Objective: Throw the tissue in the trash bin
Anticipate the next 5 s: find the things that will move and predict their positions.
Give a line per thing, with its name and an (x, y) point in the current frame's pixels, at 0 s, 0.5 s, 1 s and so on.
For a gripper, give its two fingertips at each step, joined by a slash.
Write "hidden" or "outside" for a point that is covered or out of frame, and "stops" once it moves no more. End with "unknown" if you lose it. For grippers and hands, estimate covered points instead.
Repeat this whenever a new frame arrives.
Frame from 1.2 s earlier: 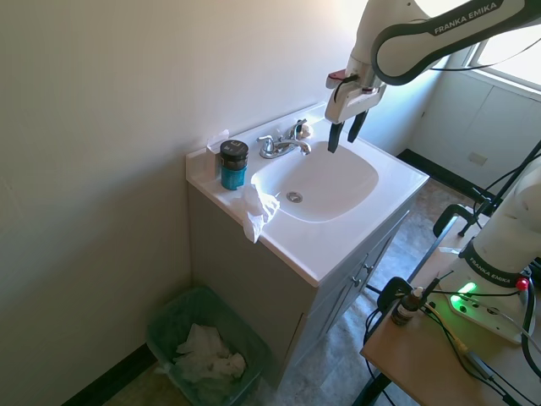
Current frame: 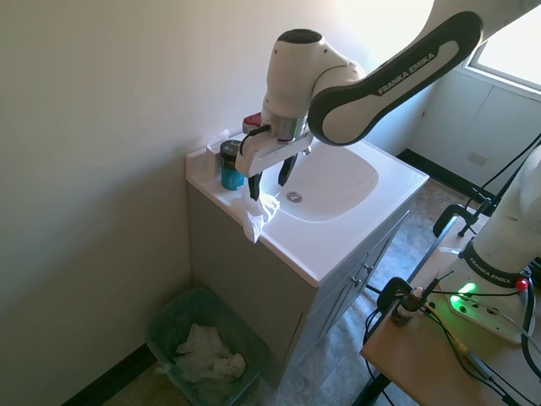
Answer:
white crumpled tissue: (258, 211) (258, 211) (258, 211) (259, 211) (260, 211) (259, 211) (250, 220) (234, 240) (221, 259) (221, 284) (225, 303)
gripper: (282, 183)/(257, 196) (269, 192)/(243, 204) (268, 194)/(243, 206) (266, 196)/(240, 208) (263, 201)/(246, 209) (258, 203)/(252, 205) (253, 196)/(253, 196) (239, 210)/(239, 210) (218, 249)/(218, 249) (218, 253)/(217, 254) (222, 248)/(210, 259)

